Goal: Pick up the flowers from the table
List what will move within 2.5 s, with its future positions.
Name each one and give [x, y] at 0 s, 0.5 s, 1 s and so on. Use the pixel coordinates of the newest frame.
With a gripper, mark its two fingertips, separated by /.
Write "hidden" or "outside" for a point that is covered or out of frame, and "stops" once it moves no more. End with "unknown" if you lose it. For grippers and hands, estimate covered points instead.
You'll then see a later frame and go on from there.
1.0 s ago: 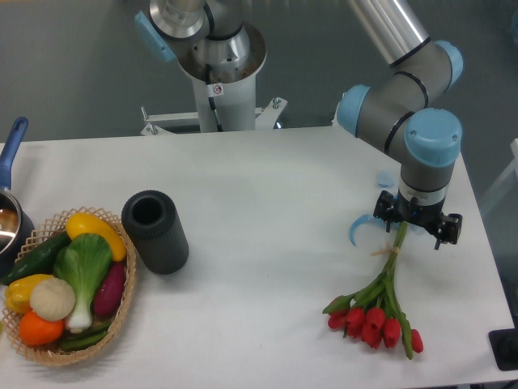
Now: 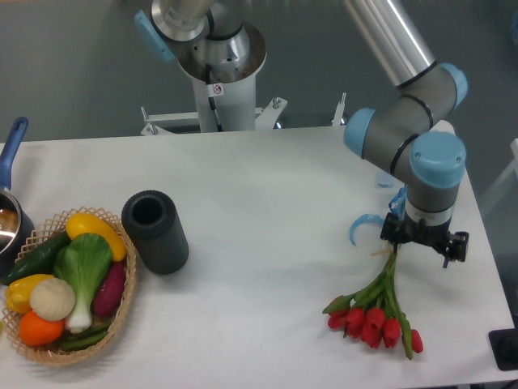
bunch of red tulips: [378, 306] [378, 306] [378, 306] [378, 305] [393, 294] [409, 274]
gripper: [449, 259]/[402, 247] [417, 272]/[373, 262] [412, 283]/[368, 271] [384, 281]/[384, 281] [396, 269]/[396, 269] [418, 246]/[418, 246]

